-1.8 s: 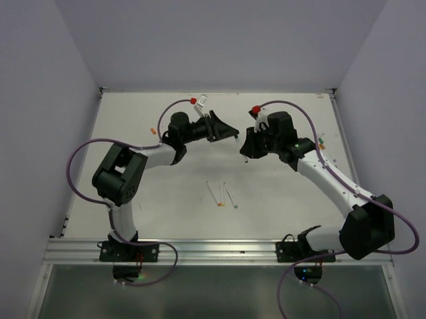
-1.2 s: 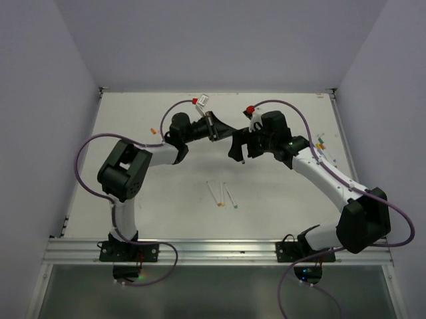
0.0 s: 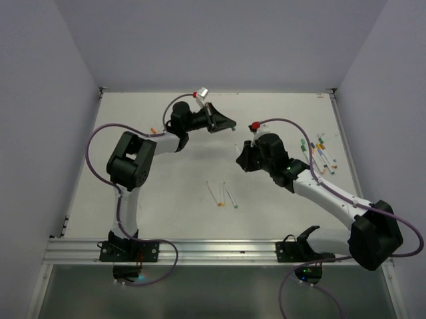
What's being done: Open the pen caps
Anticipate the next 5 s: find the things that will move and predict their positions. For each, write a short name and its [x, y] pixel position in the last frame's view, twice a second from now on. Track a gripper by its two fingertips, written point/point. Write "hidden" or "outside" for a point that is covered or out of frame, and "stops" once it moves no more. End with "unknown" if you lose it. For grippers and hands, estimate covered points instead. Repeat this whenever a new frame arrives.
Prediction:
white pen with dark green end: [240, 157] [246, 181] [243, 186] [239, 189] [237, 191] [235, 192] stops
dark green pen cap: [233, 128] [215, 99] [217, 126] [203, 125] [187, 124] [178, 125] [175, 126] stops
robot's left gripper: [234, 122]/[234, 122] [213, 93]/[213, 93] [219, 127]/[219, 127] [209, 123]/[209, 122] [187, 119]/[187, 119] [177, 123]/[178, 123] [171, 125]/[181, 123] [171, 122]/[185, 118] [187, 119]/[199, 115] [190, 117]/[201, 114] [192, 117]/[203, 114]
robot's right gripper: [237, 161]/[239, 160] [243, 186]/[244, 186] [241, 191]/[243, 191] [235, 195]/[236, 194] [235, 194]/[237, 193] [233, 193]/[237, 192] [229, 189]/[249, 183] [293, 148]/[311, 148] [298, 158]/[308, 158] [302, 161]/[311, 162] [301, 157]/[306, 157]

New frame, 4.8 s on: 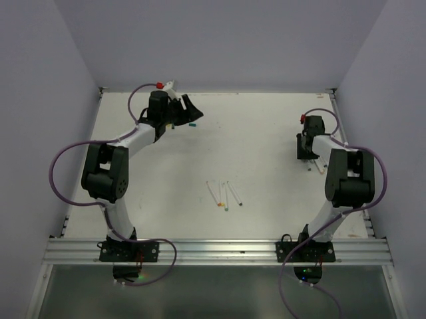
white pen with green end: [306, 159] [303, 158] [277, 156] [248, 153] [235, 148] [233, 149] [233, 148] [235, 150] hidden [250, 181] [246, 187]
green pen cap: hidden hidden hidden [242, 139] [231, 134] [229, 134] [229, 133] [230, 126] [208, 109] [189, 122] [182, 130]
robot's left gripper: [191, 117]/[202, 114] [192, 119]/[203, 116] [200, 121]/[206, 119] [224, 130]/[227, 128] [230, 134]/[233, 132] [232, 133]/[232, 133] [233, 131]/[233, 131] [234, 127]/[234, 127] [200, 94]/[200, 94] [188, 124]/[189, 123] [182, 131]/[182, 131]
robot's right gripper: [302, 158]/[308, 158] [301, 158]/[304, 158] [293, 162]/[293, 162] [246, 153]/[246, 153] [235, 146]/[235, 146] [231, 148]/[232, 147] [226, 154]/[236, 151] [229, 153]/[231, 153] [239, 180]/[240, 179] [247, 183]/[248, 183] [243, 195]/[246, 194]

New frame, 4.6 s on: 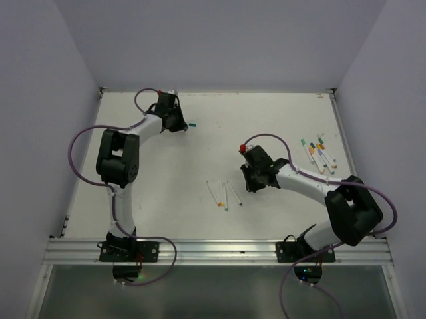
white pen with green end: [250, 181] [245, 189] stops
white pen with mint green end: [308, 153] [308, 153] [308, 153] [308, 153] [308, 153] [308, 154] [305, 156] [292, 160] [258, 149] [234, 152] [227, 153]
mint green pen cap: [303, 142] [303, 142] [303, 142] hidden [303, 142] hidden hidden hidden [248, 132] [231, 138] [225, 140]
robot's left gripper: [186, 128]/[186, 128] [181, 130]/[181, 130] [174, 129]/[185, 126] [181, 115]/[192, 111] [188, 118]/[198, 115] [189, 117]/[199, 114] [190, 118]/[200, 115] [192, 121]/[201, 118] [217, 136]/[219, 132] [227, 138]/[228, 135] [227, 136]/[228, 135]
robot's right gripper: [248, 188]/[249, 187] [239, 196]/[248, 192] [243, 169]/[265, 164] [293, 149]/[312, 149] [291, 137]/[302, 137] [297, 142]/[305, 142] [297, 153]/[305, 153] [300, 166]/[300, 166] [256, 148]/[256, 148] [233, 155]/[233, 155] [228, 155]/[228, 155]

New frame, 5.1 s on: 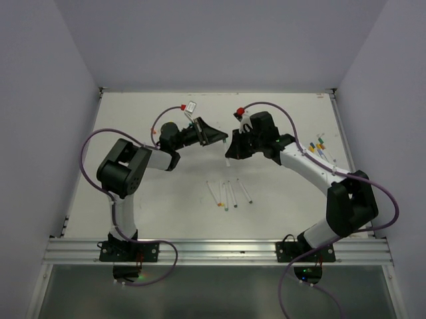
white pen with mint green end: [226, 153] [226, 151] [226, 149] [226, 149] [233, 142] [240, 189] [225, 166] [223, 153] [221, 149] [220, 147] [220, 146]
mint green pen cap: [224, 140] [224, 137] [224, 135] [224, 135] [229, 128] [232, 176] [217, 152] [215, 140] [215, 135] stops
robot's left gripper: [227, 135]/[228, 135] [227, 133]/[227, 133] [227, 131]/[228, 130] [227, 130]/[227, 130] [230, 122]/[231, 122] [188, 87]/[188, 87] [209, 124]/[212, 121] [215, 128]/[217, 127] stops
robot's right gripper: [227, 155]/[227, 155] [223, 154]/[230, 153] [223, 152]/[224, 152] [223, 151]/[224, 151] [229, 147]/[230, 147] [236, 194]/[238, 194] [223, 169]/[224, 168] [220, 155]/[221, 155] [219, 151]/[221, 150] [217, 149]/[219, 148] [217, 147]/[218, 147]

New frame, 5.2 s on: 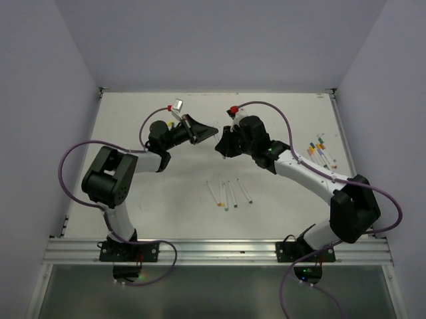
white pen with mint green end: [220, 146] [235, 177] [256, 176] [255, 186] [255, 190] stops
mint green pen cap: [214, 133] hidden hidden [187, 134] [188, 134] [188, 134] [188, 134] [188, 134] [188, 134] [188, 134] hidden
white pen with peach end: [315, 163] [315, 163] [315, 163] [315, 163] hidden hidden [315, 163] [314, 162] [288, 158] [254, 153] [239, 151]
peach pen cap: [310, 152] [310, 152] [310, 152] [310, 152] hidden hidden hidden hidden hidden [242, 138] [235, 136]
robot's left gripper: [216, 129]/[216, 128] [185, 92]/[185, 92] [195, 106]/[195, 106] [189, 133]/[190, 132] [187, 133]/[189, 133] [184, 134]/[194, 132] [187, 118]/[197, 115] [189, 119]/[199, 117] [194, 122]/[203, 120] [216, 124]/[219, 123] [230, 132]/[232, 132]
robot's right gripper: [217, 149]/[218, 148] [231, 179]/[232, 179] [254, 178]/[255, 178] [255, 191]/[256, 191] [249, 189]/[261, 187] [291, 155]/[304, 155] [306, 161]/[318, 163] [308, 160]/[316, 161] [303, 161]/[304, 161] [256, 148]/[257, 148] [234, 146]/[234, 146]

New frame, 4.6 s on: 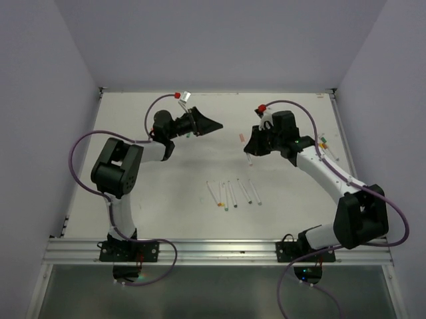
white pen with peach end: [247, 152] [237, 150] [231, 149] [231, 148] [232, 147] [251, 154] [265, 165] [265, 178] [265, 184] [277, 182] [281, 181]
peach pen cap: [242, 138] [233, 136] [228, 135] [228, 134] [225, 129] [216, 114] [209, 115] [204, 135] [198, 135] [195, 134] [202, 134]
robot's left gripper: [220, 125]/[222, 125] [230, 132]/[233, 132] [232, 132]/[232, 132] [232, 131]/[232, 131] [228, 125]/[228, 125] [194, 80]/[194, 79] [213, 117]/[214, 117] [206, 133]/[207, 133] [198, 134]/[198, 134] [195, 134]/[196, 133] [193, 132]/[198, 131]
robot's right gripper: [246, 149]/[246, 149] [233, 145]/[233, 145] [230, 146]/[231, 146] [227, 150]/[231, 149] [225, 148]/[226, 147] [234, 178]/[236, 177] [267, 167]/[268, 166] [263, 180]/[265, 180] [256, 185]/[262, 184] [267, 163]/[289, 162] [298, 159]/[318, 161]

